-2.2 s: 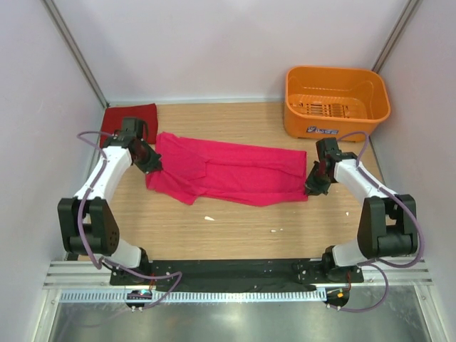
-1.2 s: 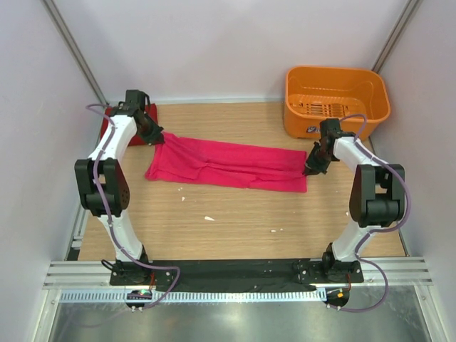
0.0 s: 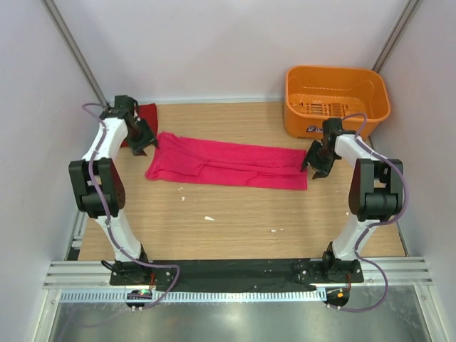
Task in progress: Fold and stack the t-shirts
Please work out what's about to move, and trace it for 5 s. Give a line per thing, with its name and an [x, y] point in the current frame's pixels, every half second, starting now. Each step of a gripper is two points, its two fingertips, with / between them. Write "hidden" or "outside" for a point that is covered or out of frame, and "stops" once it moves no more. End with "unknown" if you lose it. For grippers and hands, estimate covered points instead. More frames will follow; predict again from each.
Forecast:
bright pink t-shirt: [224, 163] [224, 163] [224, 163] [224, 163] [224, 163] [224, 178] stops
robot's left gripper: [148, 154]/[158, 148] [147, 171]/[157, 165] [148, 178]/[157, 171] [147, 180]/[157, 173] [151, 176]/[151, 176] [145, 190]/[145, 189] [145, 167]/[154, 161] [205, 171]/[213, 172] [203, 179]/[210, 182] [201, 180]/[205, 182] [203, 176]/[206, 178]
robot's right gripper: [302, 171]/[313, 178] [299, 182]/[311, 189] [297, 183]/[307, 189] [296, 183]/[305, 189] [298, 187]/[299, 187] [302, 201]/[302, 201] [303, 179]/[312, 184] [297, 180]/[306, 185] [297, 184]/[308, 190] stops

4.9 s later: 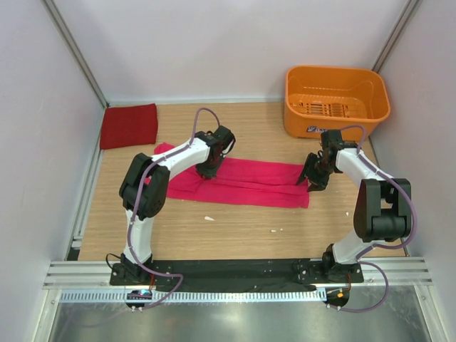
robot's left gripper: [203, 177]/[205, 178] [203, 176]/[207, 178] [217, 182]/[219, 182] [220, 187]/[221, 187] [219, 189]/[219, 189] [218, 184]/[219, 184] [218, 183]/[219, 183] [215, 186]/[215, 186] [218, 182]/[218, 182] [216, 176]/[218, 176] [214, 180]/[214, 180]
robot's right gripper: [297, 184]/[307, 190] [295, 194]/[297, 196] [292, 188]/[294, 189] [293, 179]/[296, 180] [284, 186]/[288, 187] [284, 192]/[287, 193] [293, 201]/[297, 202] [298, 198]/[303, 199] [296, 190]/[301, 191] [293, 175]/[302, 177] [286, 190]/[297, 192]

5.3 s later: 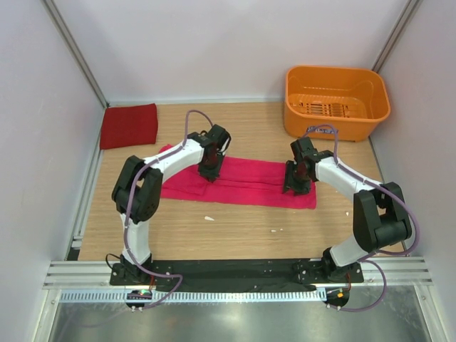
robot's left gripper: [211, 180]/[213, 181] [198, 184]/[206, 186] [162, 175]/[170, 173] [154, 180]/[159, 177] [158, 182]/[163, 178] [159, 181]/[163, 177] [162, 184]/[166, 181] [162, 188]/[168, 183] [167, 183]/[168, 182] [171, 158]/[171, 158] [177, 154]/[177, 154]
robot's right gripper: [284, 192]/[294, 194] [280, 194]/[291, 197] [260, 188]/[271, 192] [198, 184]/[207, 188] [199, 192]/[206, 196] [197, 190]/[202, 194] [199, 193]/[200, 193] [200, 192]/[200, 192] [201, 190]/[202, 190] [205, 176]/[205, 176] [210, 168]/[211, 169]

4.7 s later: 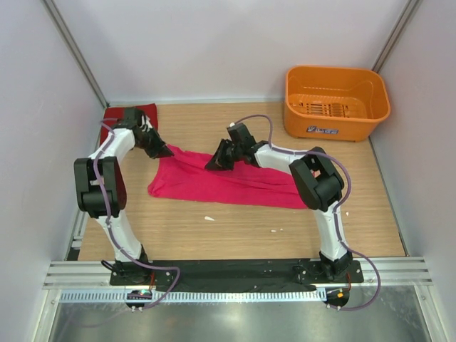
robot's left gripper: [173, 154]/[173, 154] [182, 151]/[183, 151] [180, 147]/[189, 141] [187, 169]/[194, 165] [227, 179]/[231, 178] [244, 187]/[248, 186] [248, 182]/[253, 181] [248, 184]/[253, 183] [244, 183]/[252, 182] [200, 184]/[206, 182] [165, 198]/[169, 195]
robot's right gripper: [207, 168]/[207, 168] [210, 168]/[212, 169] [226, 160]/[231, 163] [259, 176]/[267, 178] [281, 194]/[287, 194] [294, 199]/[299, 200] [302, 194]/[306, 195] [303, 173]/[309, 175] [302, 162]/[310, 165] [308, 184]/[316, 187] [313, 189]/[321, 192]

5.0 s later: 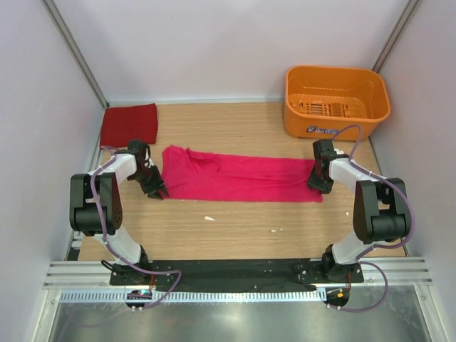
robot's left gripper: [164, 198]/[169, 195] [159, 191]/[170, 184] [177, 153]/[185, 146] [189, 149]/[195, 143] [191, 147]/[195, 143] [190, 150]/[190, 150] [186, 157]/[186, 157] [184, 153]/[191, 147] [188, 152]/[194, 148] [193, 149]/[193, 149] [188, 161]/[188, 161]
robot's right gripper: [313, 189]/[321, 192] [304, 172]/[320, 178] [235, 152]/[247, 156] [216, 154]/[226, 158] [215, 159]/[222, 161] [218, 161]/[219, 162] [219, 163]/[220, 163] [220, 163]/[221, 164] [220, 163]/[221, 163] [220, 163]/[220, 163] [223, 165]/[224, 166]

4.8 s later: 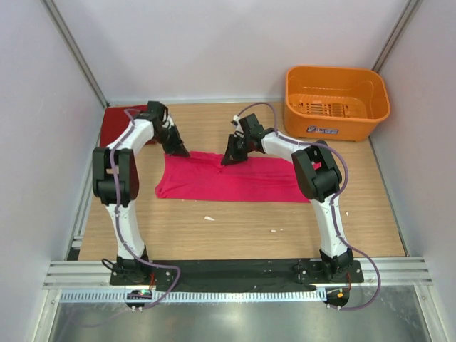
robot's left gripper: [189, 156]/[189, 156] [186, 177]/[186, 177] [186, 186]/[186, 186] [182, 193]/[189, 188] [175, 182]/[183, 177] [176, 183]/[183, 178] [177, 183]/[183, 178] [176, 185]/[181, 182] [176, 184]/[179, 182] [182, 177]/[184, 175] [185, 169]/[187, 167]
robot's right gripper: [222, 164]/[223, 165] [222, 168]/[223, 168] [226, 172]/[228, 173] [221, 168]/[229, 169] [216, 171]/[222, 173] [213, 178]/[219, 180] [216, 180]/[219, 180] [218, 175]/[218, 175] [219, 174]/[220, 174] [219, 172]/[224, 173] [221, 170]/[226, 171]

